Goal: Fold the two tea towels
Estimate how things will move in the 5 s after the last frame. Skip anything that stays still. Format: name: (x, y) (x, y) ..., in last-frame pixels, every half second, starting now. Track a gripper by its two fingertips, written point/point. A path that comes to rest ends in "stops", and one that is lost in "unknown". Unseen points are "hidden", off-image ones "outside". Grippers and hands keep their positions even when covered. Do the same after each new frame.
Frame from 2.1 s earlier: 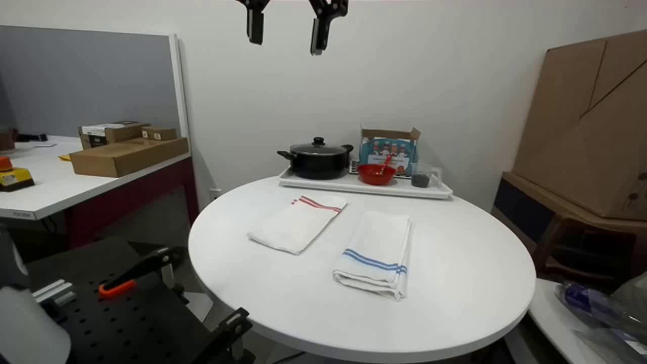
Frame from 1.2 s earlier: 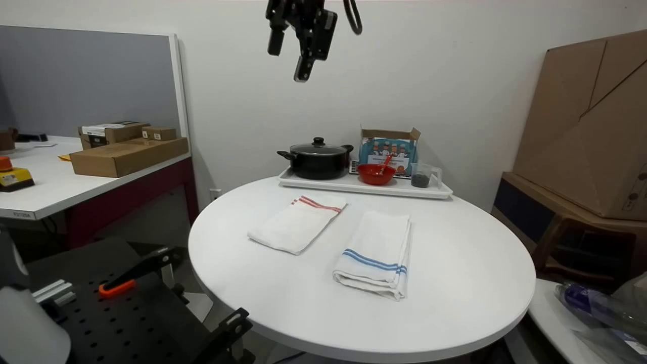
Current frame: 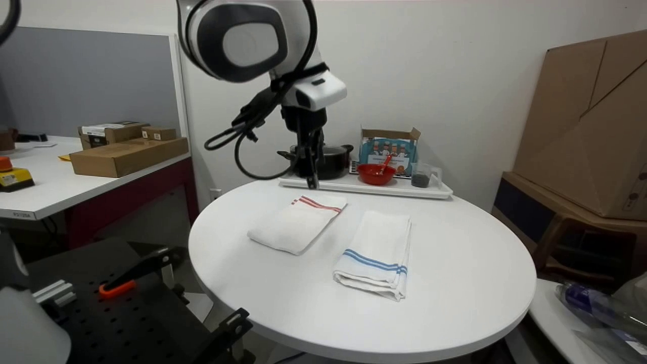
white tea towel with red stripes: (297, 223) (297, 223) (297, 223) (297, 223) (297, 223) (297, 223) (297, 223) (294, 223) (290, 223) (291, 214) (293, 202)
gripper: (314, 188)/(320, 164) (308, 217)/(317, 192) (298, 222)/(307, 197) (282, 236)/(290, 211) (277, 242)/(284, 218) (281, 249)/(288, 226) (284, 249)/(286, 239) (278, 245)/(278, 245) (269, 233)/(269, 232) (287, 207)/(287, 207) (294, 175)/(294, 174)

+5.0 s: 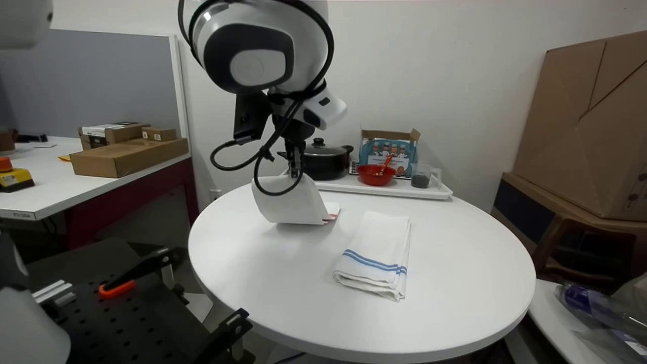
white tea towel with red stripes: (293, 202) (295, 191) (305, 191) (317, 198) (330, 204) (342, 217) (333, 219) (327, 219) (329, 221) stops
gripper: (294, 175)/(294, 174) (295, 154)/(294, 154) (325, 142)/(325, 142) (337, 147)/(337, 147) (348, 165)/(348, 165) (362, 183)/(362, 183) (337, 188)/(337, 188) (322, 190)/(322, 190) (328, 196)/(328, 195) (326, 199)/(322, 190) (368, 206)/(368, 185)

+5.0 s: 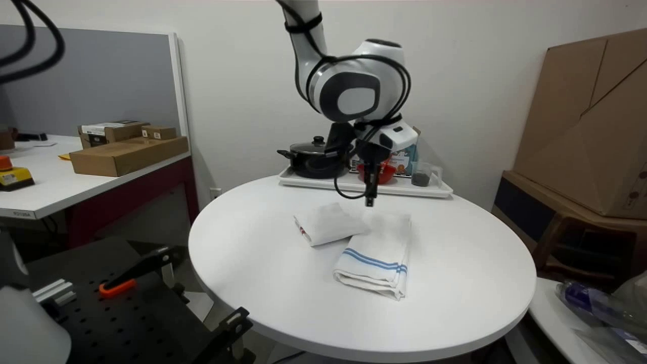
white tea towel with blue stripes: (376, 254) (376, 254) (376, 254) (376, 254) (376, 254) (376, 256) (404, 255) (422, 256) (427, 249) (427, 239) (426, 229)
gripper: (368, 206)/(368, 185) (423, 256)/(429, 228) (403, 296)/(414, 266) (377, 294)/(388, 265) (371, 297)/(380, 272) (375, 293)/(378, 286) (419, 278)/(420, 276) (450, 284)/(451, 281) (447, 260)/(448, 257) (439, 230)/(440, 227) (436, 195)/(437, 192)

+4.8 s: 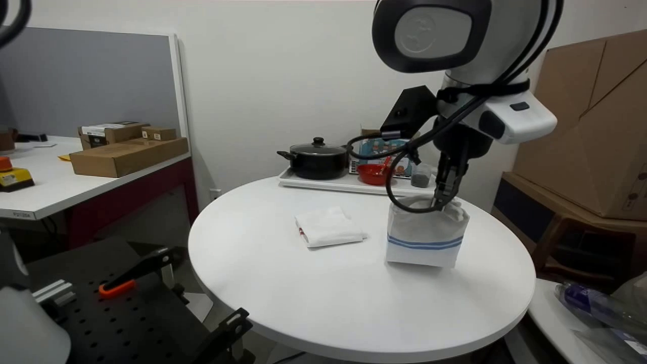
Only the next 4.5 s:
white tea towel with blue stripes: (426, 233) (428, 223) (430, 214) (431, 216) (431, 218) (429, 221) (425, 224) stops
gripper: (437, 211)/(437, 208) (438, 180)/(438, 178) (440, 184)/(441, 182) (441, 187)/(442, 185) (441, 188)/(442, 187) (434, 198)/(435, 196) (423, 205)/(423, 203) (418, 213)/(419, 204) (418, 216)/(417, 198) (433, 211)/(424, 194)

